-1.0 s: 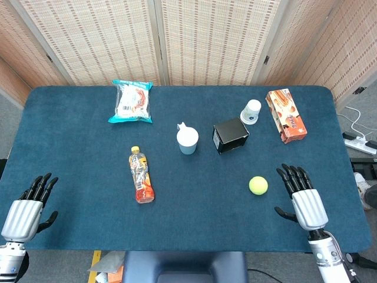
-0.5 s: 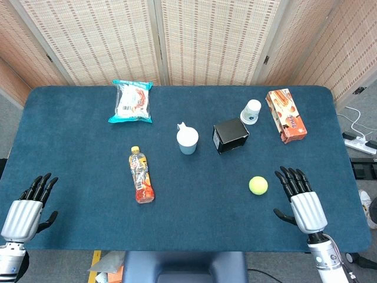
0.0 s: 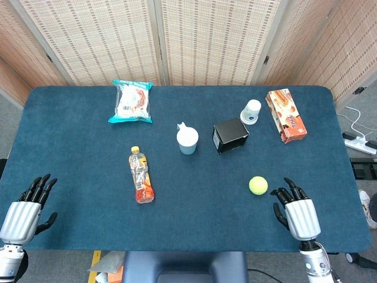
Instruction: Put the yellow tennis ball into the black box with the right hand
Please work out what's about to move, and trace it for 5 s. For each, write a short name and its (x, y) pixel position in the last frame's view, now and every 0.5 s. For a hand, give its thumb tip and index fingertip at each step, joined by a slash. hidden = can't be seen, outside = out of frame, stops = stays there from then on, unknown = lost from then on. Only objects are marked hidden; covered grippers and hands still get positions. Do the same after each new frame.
yellow tennis ball: (258, 185) (258, 185) (258, 185) (258, 185) (255, 176) (250, 169) (245, 162) (242, 154) (234, 150) (228, 145) (226, 139)
right robot hand: (275, 204)/(272, 193) (268, 196)/(270, 198) (262, 193)/(265, 196) (258, 190)/(262, 193) (254, 182)/(257, 185) (249, 174)/(253, 176) (245, 166)/(248, 168) (241, 161)/(244, 163) (237, 164)/(239, 158) (235, 172)/(235, 151) (234, 172)/(234, 150)

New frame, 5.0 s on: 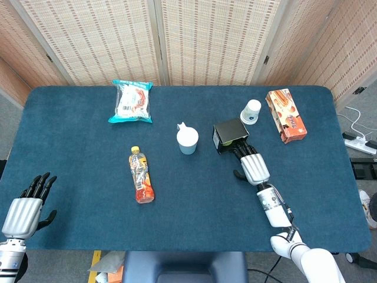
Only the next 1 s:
right robot hand: (234, 172)/(234, 150) (234, 171)/(233, 149) (246, 178)/(242, 161)

